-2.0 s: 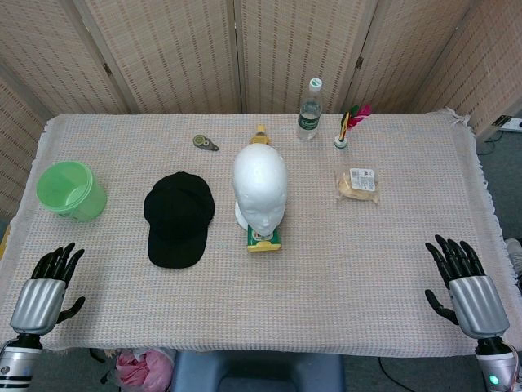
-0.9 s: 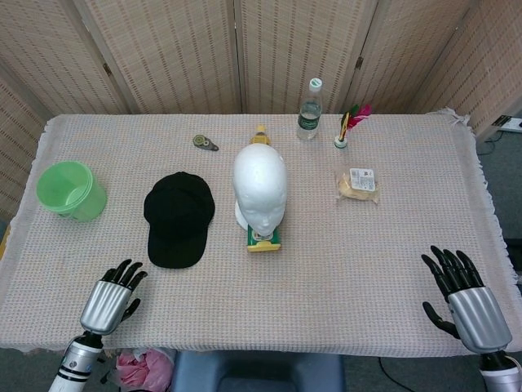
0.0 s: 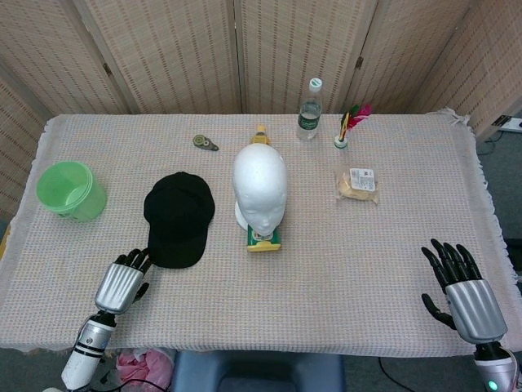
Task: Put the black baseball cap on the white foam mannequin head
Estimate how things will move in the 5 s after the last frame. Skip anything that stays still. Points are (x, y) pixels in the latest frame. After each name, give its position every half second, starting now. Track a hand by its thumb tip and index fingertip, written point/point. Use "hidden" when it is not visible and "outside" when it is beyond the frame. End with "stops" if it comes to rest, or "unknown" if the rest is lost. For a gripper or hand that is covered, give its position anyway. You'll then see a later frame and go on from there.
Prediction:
black baseball cap: (179, 218) (179, 218) (179, 218) (179, 218) (179, 218) (179, 217) (179, 216) (177, 215) (167, 207) (153, 204) (127, 195)
left robot hand: (147, 283)/(153, 258) (157, 279)/(163, 256) (158, 273)/(163, 250) (164, 267)/(170, 245) (167, 264)/(172, 242) (165, 263)/(170, 241) (164, 262)/(167, 242) (158, 261)/(161, 241) (142, 251)/(137, 233) (127, 246)/(120, 229) (104, 237)/(94, 223)
right robot hand: (424, 295)/(423, 248) (425, 295)/(424, 247) (427, 292)/(426, 245) (429, 292)/(429, 244) (431, 292)/(431, 244) (431, 292)/(432, 243) (430, 292)/(430, 243) (429, 292)/(428, 243) stops

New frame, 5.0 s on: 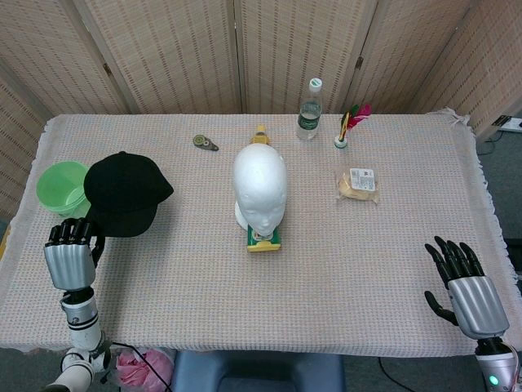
black baseball cap: (125, 194) (116, 183) (132, 167) (157, 145) (181, 129) (204, 120) (230, 127) (242, 139) (245, 158) (253, 176) (259, 184)
left robot hand: (102, 237)/(92, 222) (92, 230)/(83, 216) (104, 215)/(98, 200) (124, 186)/(119, 171) (150, 165)/(148, 148) (176, 155)/(176, 135) (210, 161)/(217, 142) (231, 177)/(239, 157) (236, 205)/(242, 185) (243, 225)/(249, 206) (252, 231)/(260, 201)
right robot hand: (427, 292)/(426, 244) (425, 294)/(423, 247) (429, 292)/(429, 243) (433, 287)/(436, 239) (439, 282)/(445, 233) (442, 277)/(449, 228) (443, 278)/(449, 228) (441, 280)/(445, 231) (439, 285)/(442, 236) (442, 288)/(447, 238) (446, 288)/(453, 238)

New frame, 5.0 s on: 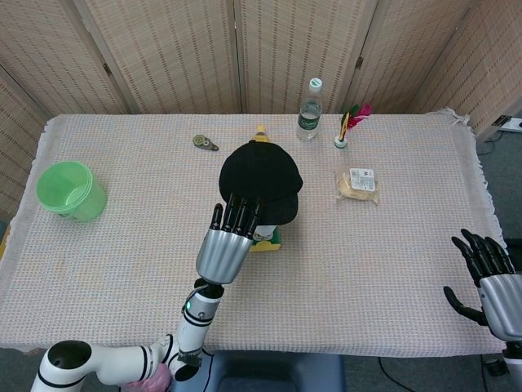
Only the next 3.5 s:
left robot hand: (252, 231)/(261, 199) (243, 239)/(258, 202) (199, 219)/(215, 171) (176, 199)/(180, 152) (157, 180)/(155, 130) (109, 194)/(89, 144) (83, 260)/(61, 219) (70, 295)/(46, 252)
right robot hand: (446, 287)/(453, 238) (451, 285)/(459, 236) (455, 284)/(465, 234) (447, 279)/(456, 230) (451, 273)/(461, 225) (441, 273)/(447, 226) (430, 280)/(431, 233) (423, 283)/(421, 238)

